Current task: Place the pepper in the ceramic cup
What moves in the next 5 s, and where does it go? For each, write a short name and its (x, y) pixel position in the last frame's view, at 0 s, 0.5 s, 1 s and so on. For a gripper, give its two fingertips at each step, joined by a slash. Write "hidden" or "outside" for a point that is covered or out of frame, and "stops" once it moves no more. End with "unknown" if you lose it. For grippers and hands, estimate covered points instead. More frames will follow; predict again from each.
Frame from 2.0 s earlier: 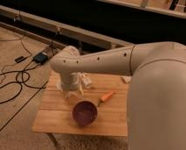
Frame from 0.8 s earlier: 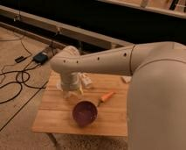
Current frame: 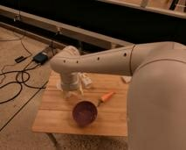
robot's right gripper: (65, 99)/(83, 97) (65, 99)/(83, 97) (65, 99)/(83, 97) (71, 95)/(89, 95) (83, 90)/(99, 92) (94, 91)/(108, 96) (99, 94)/(113, 101) (100, 93)/(113, 99) (100, 93)/(113, 99) (102, 95)/(112, 100) (106, 96)/(107, 97)

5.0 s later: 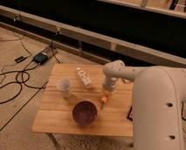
orange toy pepper: (105, 99) (100, 90) (87, 85) (74, 80) (68, 78) (63, 77) (62, 79) (64, 83) (65, 86) stops
robot's right gripper: (106, 96)/(107, 97) (99, 88)/(100, 89) (86, 81)/(87, 81) (73, 77)/(75, 76) (67, 75)/(68, 74) (62, 72)/(63, 72) (60, 73)/(61, 73) (63, 77)/(64, 76) (59, 82)/(70, 77) (55, 84)/(73, 77) (53, 83)/(71, 75)

